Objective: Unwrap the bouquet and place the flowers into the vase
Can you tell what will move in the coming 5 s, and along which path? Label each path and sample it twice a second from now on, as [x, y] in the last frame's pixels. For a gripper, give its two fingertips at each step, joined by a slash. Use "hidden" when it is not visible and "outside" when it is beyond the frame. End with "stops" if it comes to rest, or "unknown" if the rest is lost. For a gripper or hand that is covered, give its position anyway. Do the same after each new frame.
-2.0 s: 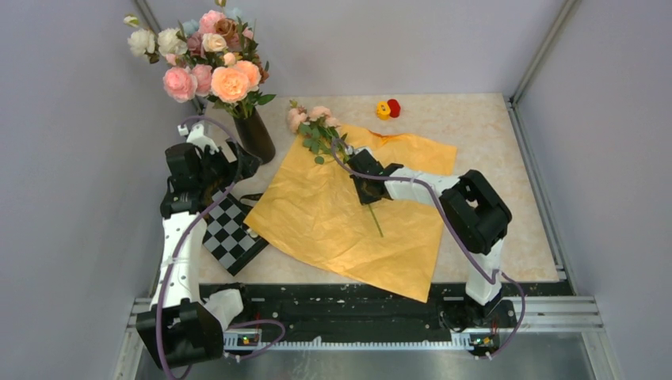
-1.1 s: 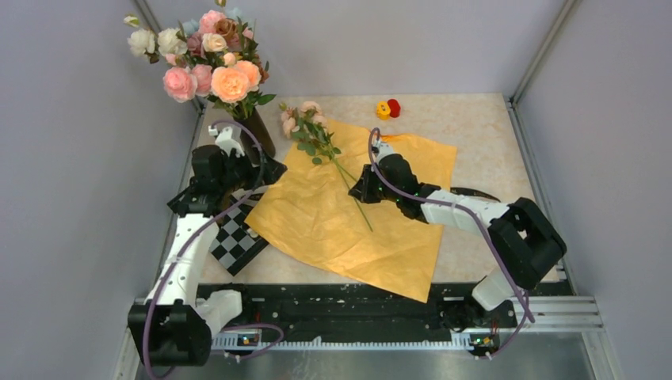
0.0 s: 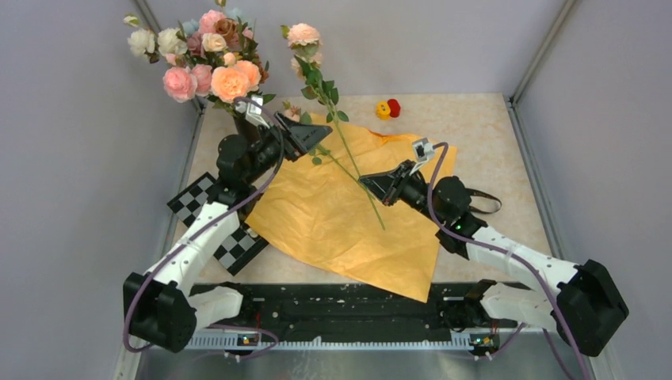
large peach rose stem: [332, 113] [320, 117] [316, 115] [313, 113] [249, 96] [196, 82] [171, 76] [164, 60] [162, 48] [171, 47] [182, 50]
robot's left gripper: [321, 135]/[330, 128] [329, 124]/[335, 117] [329, 117]/[331, 116] [329, 115]/[331, 115] [267, 101]/[270, 102] [209, 96]/[213, 97] [187, 83]/[191, 82] [181, 64]/[184, 64] [177, 41]/[180, 42] [183, 43]/[186, 43] [194, 51]/[198, 51]
robot's right gripper: [361, 177]/[361, 176] [358, 181]/[358, 181] [356, 184]/[357, 184] [356, 182]/[359, 179] [368, 174]/[389, 170] [410, 161]/[433, 164] [423, 163]/[446, 167] [428, 166]/[452, 170] [428, 172]/[452, 176] stops

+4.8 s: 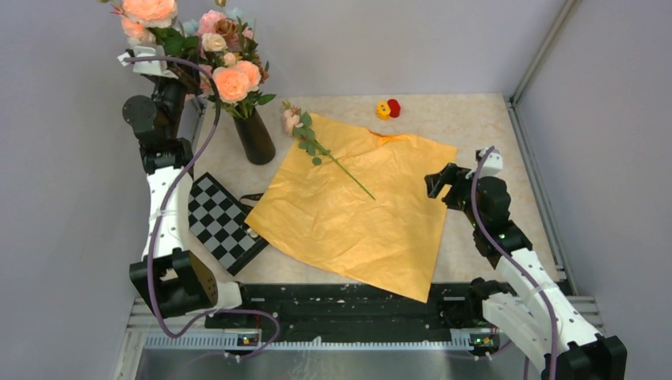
large peach rose stem: [178, 48] [188, 54] [198, 59] [204, 70] [210, 79] [216, 84] [219, 85] [220, 87] stops
robot's left gripper: [191, 48]/[195, 48] [201, 58]/[204, 58] [212, 70]/[215, 71] [216, 76]/[219, 76] [204, 79]/[223, 80] [208, 80]/[215, 80] [217, 86]/[219, 86] [219, 84]/[221, 84] [204, 107]/[235, 107] [211, 142]/[240, 139] [217, 171]/[246, 166]
robot's right gripper: [428, 176]/[452, 180] [429, 175]/[452, 179] [429, 177]/[453, 181] [429, 179]/[453, 183] [429, 180]/[453, 184] [427, 182]/[450, 185] [425, 182]/[448, 184] [424, 182]/[448, 185] [423, 183]/[446, 185] [409, 187]/[430, 183] [378, 188]/[395, 182]

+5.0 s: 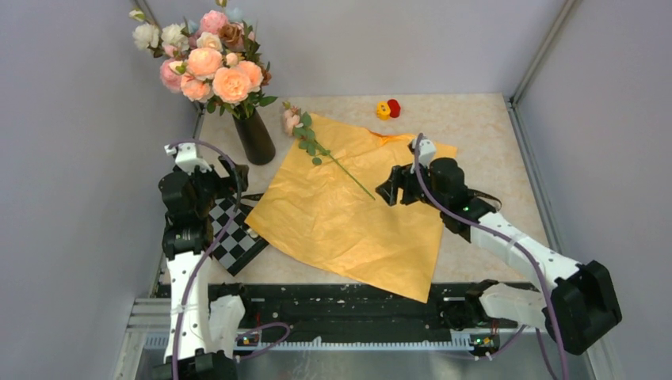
pale pink rose stem: [321, 148] [321, 148] [321, 148] [321, 148] [323, 147] [323, 153] [324, 159] [323, 159] [317, 159] [309, 163] [305, 165]
robot's left gripper: [217, 171]/[246, 166] [221, 172]/[249, 167] [220, 173]/[249, 169] [220, 174]/[249, 169] [220, 174]/[249, 169] [221, 174]/[250, 169] [221, 174]/[250, 169] [221, 173]/[250, 169] [223, 173]/[252, 169] [238, 174]/[261, 167] [285, 191]/[297, 179]
robot's right gripper: [377, 188]/[394, 182] [358, 188]/[371, 184] [364, 193]/[371, 190] [363, 192]/[367, 190] [361, 193]/[362, 193] [358, 198]/[359, 198] [362, 212]/[362, 212] [359, 212]/[360, 211] [357, 211]/[358, 211] [348, 204]/[348, 204] [341, 203]/[341, 203]

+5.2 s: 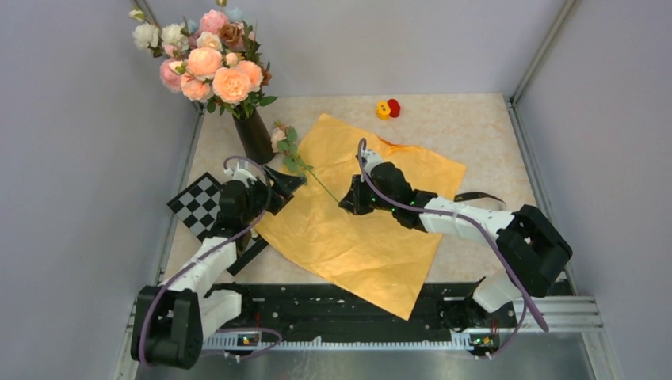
pale pink rose stem: [304, 165] [305, 165] [306, 165] [307, 163] [309, 158] [313, 153] [324, 150] [313, 129] [257, 98] [181, 87] [131, 91]
robot's left gripper: [293, 193]/[304, 178] [304, 184]/[309, 172] [309, 167]/[312, 161] [312, 166]/[314, 161] [316, 163]/[317, 161] [322, 155]/[322, 154] [333, 167]/[334, 167] [323, 160]/[324, 161] [272, 129]/[274, 129] [212, 116]/[215, 116] [171, 107]/[173, 107]
robot's right gripper: [340, 204]/[341, 204] [341, 205]/[341, 204] [343, 204]/[343, 204] [343, 203]/[344, 203] [348, 205]/[348, 205] [345, 201]/[356, 197] [349, 195]/[360, 190] [353, 190]/[363, 183] [376, 178]/[391, 172] [397, 174]/[414, 170] [413, 167]/[432, 164]

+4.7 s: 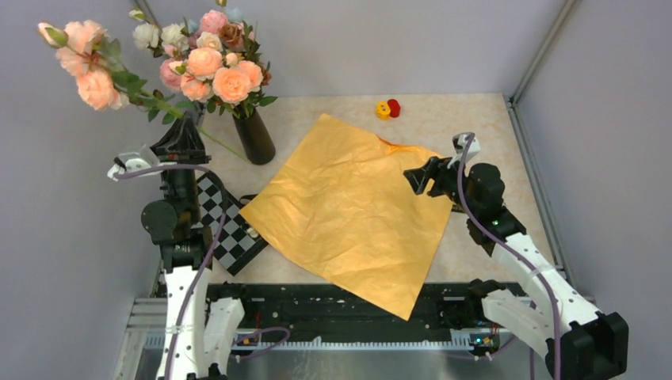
pale pink rose stem: [139, 92] [125, 90] [153, 81] [172, 70] [189, 67] [196, 70] [203, 73] [210, 77] [217, 83] [219, 86] [219, 88]
robot's left gripper: [186, 112]/[188, 111] [169, 102]/[171, 101] [188, 94]/[190, 94] [197, 80]/[199, 79] [209, 72]/[211, 71] [210, 74]/[213, 74] [217, 83]/[219, 82] [224, 88]/[226, 88] [231, 97]/[233, 97] [232, 100]/[234, 100] [224, 99]/[232, 98]
robot's right gripper: [406, 171]/[424, 167] [417, 166]/[436, 164] [421, 164]/[441, 162] [424, 163]/[444, 163] [425, 163]/[444, 163] [423, 164]/[442, 164] stops

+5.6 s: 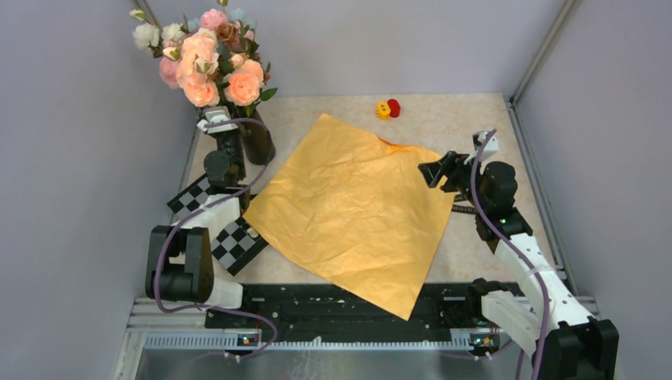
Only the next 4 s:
robot's left gripper: [229, 100]/[230, 99] [234, 104]/[236, 104] [232, 117]/[246, 114] [221, 129]/[252, 122] [207, 153]/[234, 137] [201, 169]/[229, 151] [202, 168]/[236, 159] [198, 179]/[233, 170] [196, 180]/[231, 171]
robot's right gripper: [421, 164]/[438, 164] [421, 165]/[438, 164] [420, 166]/[437, 166] [419, 167]/[438, 167] [421, 172]/[442, 174] [442, 167]/[467, 172] [468, 157]/[498, 161] [481, 160]/[512, 166] [480, 160]/[511, 166]

